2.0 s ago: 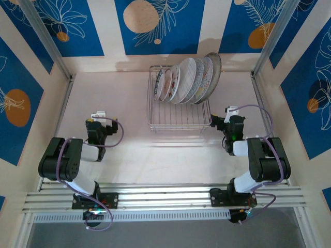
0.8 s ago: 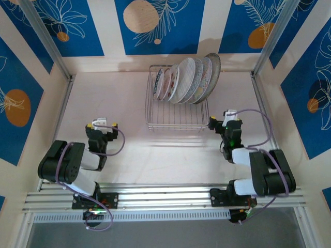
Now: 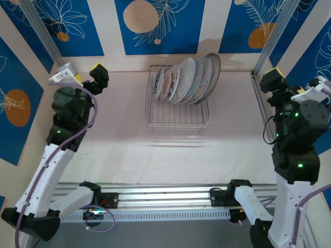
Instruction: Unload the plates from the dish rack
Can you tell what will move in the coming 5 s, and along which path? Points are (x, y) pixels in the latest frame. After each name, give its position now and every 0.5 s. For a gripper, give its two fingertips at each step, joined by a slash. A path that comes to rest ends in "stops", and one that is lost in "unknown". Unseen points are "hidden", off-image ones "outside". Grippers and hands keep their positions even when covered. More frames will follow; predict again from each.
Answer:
speckled grey plate: (205, 79) (205, 79) (205, 79) (205, 79) (205, 79) (205, 79) (205, 79) (207, 78) (209, 78) (212, 77) (223, 77)
robot's left gripper: (82, 74)/(101, 65) (118, 97)/(136, 92) (120, 95)/(136, 95) (121, 96)/(137, 96) (119, 96)/(135, 97) (119, 96)/(135, 97) (119, 97)/(135, 98) (119, 97)/(134, 99) (118, 98)/(134, 100) (120, 99)/(135, 101) (122, 99)/(137, 101)
robot's right gripper: (275, 69)/(295, 85) (232, 68)/(246, 77) (220, 71)/(229, 75) (214, 74)/(220, 76) (215, 74)/(220, 76) (214, 76)/(218, 77) (215, 77)/(217, 77) (215, 76)/(217, 77) (216, 77)/(218, 77) (222, 75)/(224, 76) (235, 73)/(236, 73)

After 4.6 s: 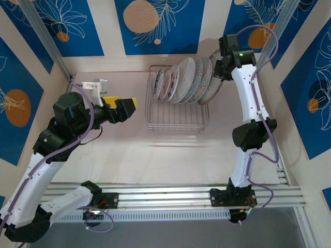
speckled grey plate: (212, 77) (225, 77) (238, 78) (250, 80) (242, 86) (216, 103) (209, 100) (206, 101) (198, 99) (188, 98) (174, 94)
robot's left gripper: (120, 98)/(136, 100) (123, 99)/(138, 100) (133, 98)/(146, 98) (159, 111)/(170, 109) (182, 122)/(191, 117) (186, 121)/(192, 113) (186, 118)/(190, 111) (186, 116)/(188, 111) (185, 113)/(185, 111) (180, 115)/(180, 113) (161, 110)/(161, 108)
robot's right gripper: (224, 74)/(226, 75) (238, 73)/(240, 73) (253, 75)/(256, 76) (267, 84)/(269, 85) (261, 94)/(263, 95) (238, 108)/(240, 109) (232, 106)/(233, 108) (228, 108)/(229, 110) (226, 106)/(227, 108) (220, 105)/(225, 112) (210, 98)/(219, 107)

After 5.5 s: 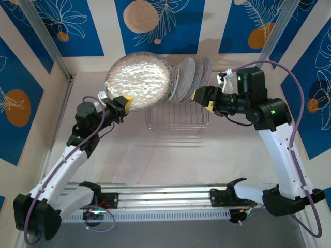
speckled grey plate: (139, 81) (115, 86) (108, 94) (104, 102) (105, 104) (105, 100) (105, 95) stops
robot's left gripper: (131, 99)/(131, 98) (109, 102)/(109, 100) (106, 109)/(105, 108) (101, 115)/(101, 113) (104, 117)/(104, 116) (104, 112)/(104, 111) (104, 106)/(104, 105) (104, 104)/(104, 102) (104, 105)/(103, 99) (104, 108)/(104, 98) (104, 111)/(104, 99)
robot's right gripper: (193, 97)/(202, 103) (175, 107)/(183, 101) (160, 115)/(170, 102) (158, 116)/(167, 102) (158, 116)/(167, 102) (158, 114)/(169, 101) (160, 112)/(171, 99) (161, 111)/(172, 99) (162, 111)/(172, 99) (163, 110)/(174, 99) (164, 109)/(175, 99)

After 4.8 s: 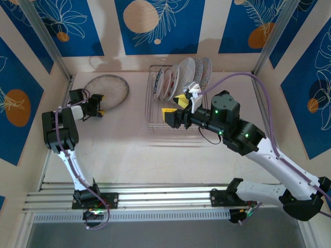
robot's left gripper: (104, 110)/(104, 99) (104, 112)/(105, 100) (102, 113)/(103, 99) (100, 112)/(102, 97) (121, 103)/(130, 93) (140, 103)/(152, 104) (149, 103)/(163, 109) (142, 97)/(160, 104) stops
robot's right gripper: (163, 110)/(174, 99) (165, 108)/(177, 98) (166, 107)/(178, 98) (200, 75)/(215, 75) (217, 70)/(228, 75) (212, 73)/(219, 77) (208, 73)/(214, 76) (207, 75)/(211, 77) (205, 75)/(208, 76) (208, 77)/(209, 77) (212, 74)/(213, 75)

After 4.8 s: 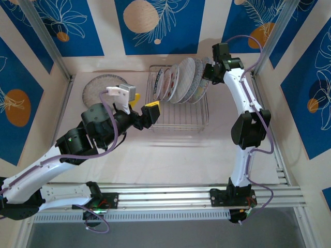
multicoloured patterned plate: (199, 81) (210, 76) (221, 72) (230, 81) (225, 91) (207, 100) (202, 103) (199, 103) (190, 101) (178, 97) (148, 87)
robot's left gripper: (141, 96)/(158, 103) (142, 97)/(159, 103) (150, 100)/(167, 106) (170, 112)/(185, 114) (186, 126)/(197, 121) (185, 127)/(192, 119) (184, 123)/(187, 118) (183, 117)/(183, 116) (181, 116)/(181, 115) (165, 109)/(166, 108) (136, 99)/(136, 98)
robot's right gripper: (209, 76)/(210, 77) (219, 70)/(220, 70) (234, 71)/(235, 71) (252, 81)/(253, 82) (249, 95)/(250, 96) (229, 103)/(230, 103) (224, 107)/(224, 107) (221, 108)/(222, 108) (218, 107)/(221, 112) (215, 108)/(221, 115) (202, 115)/(210, 113)

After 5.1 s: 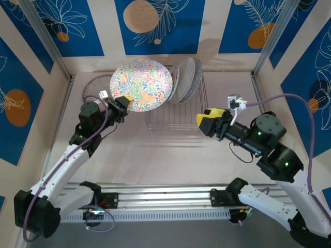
multicoloured patterned plate: (141, 85) (116, 89) (108, 94) (103, 96) (104, 95) stops
robot's left gripper: (132, 99)/(132, 99) (111, 102)/(111, 102) (99, 105)/(99, 105) (98, 108)/(98, 108) (100, 107)/(100, 106) (101, 107)/(101, 106) (101, 106)/(101, 105) (101, 104)/(101, 103) (102, 109)/(102, 103) (101, 110)/(102, 104) (100, 111)/(101, 103)
robot's right gripper: (197, 115)/(205, 111) (163, 122)/(174, 108) (153, 121)/(164, 106) (151, 118)/(162, 104) (150, 116)/(161, 102) (151, 113)/(162, 99) stops

